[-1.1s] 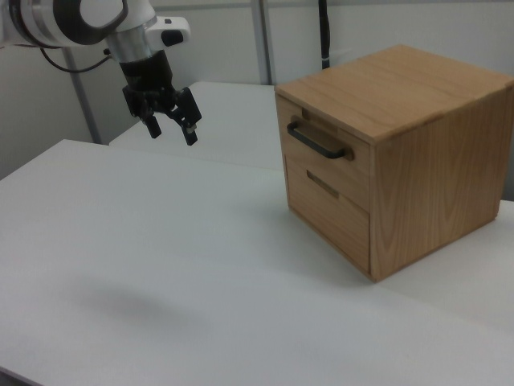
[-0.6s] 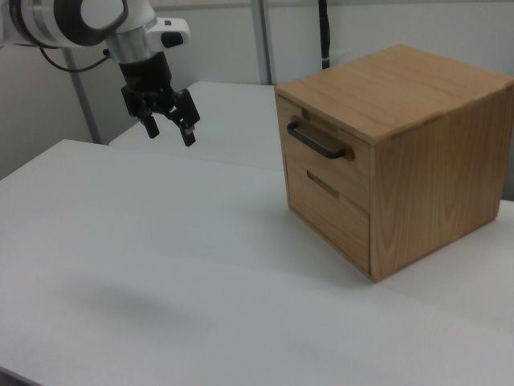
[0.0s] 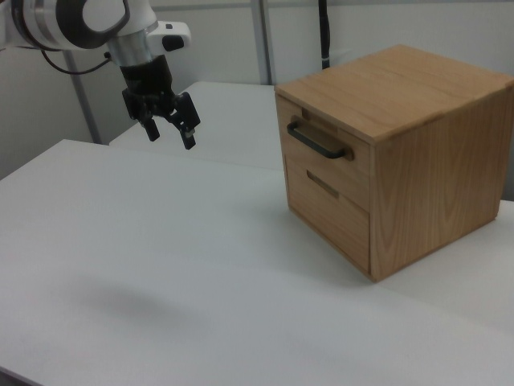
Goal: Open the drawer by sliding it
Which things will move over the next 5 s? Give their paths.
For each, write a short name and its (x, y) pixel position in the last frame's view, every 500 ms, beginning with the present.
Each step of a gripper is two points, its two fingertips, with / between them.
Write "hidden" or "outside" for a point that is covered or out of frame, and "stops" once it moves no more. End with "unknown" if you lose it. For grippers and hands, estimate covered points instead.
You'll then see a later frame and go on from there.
wooden drawer with black handle: (363, 136) (363, 136) (363, 136) (363, 136) (363, 136) (363, 136) (363, 136) (363, 136) (363, 136) (357, 139) (328, 152)
gripper: (192, 147)/(159, 140) (193, 154)/(161, 146) (205, 156)/(189, 134) (227, 157)/(219, 129) (230, 157)/(224, 129) (257, 147)/(262, 123) (280, 136)/(286, 118) (301, 145)/(308, 128) (307, 152)/(312, 140) (307, 150)/(311, 141) (268, 164)/(272, 156)

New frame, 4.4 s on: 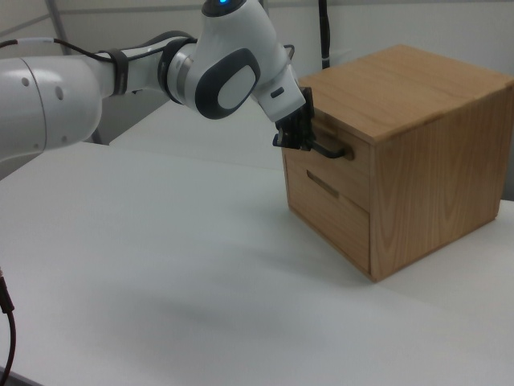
wooden drawer with black handle: (363, 136) (335, 149) (307, 162) (289, 171) (275, 179) stops
gripper: (308, 149)/(312, 140) (276, 161)/(281, 153) (234, 176)/(240, 169) (199, 189)/(205, 183) (157, 169)/(173, 151) (139, 152)/(144, 126) (134, 150)/(115, 133) (165, 156)/(136, 146) (173, 158)/(141, 151) (181, 151)/(149, 143) (194, 141)/(161, 134)

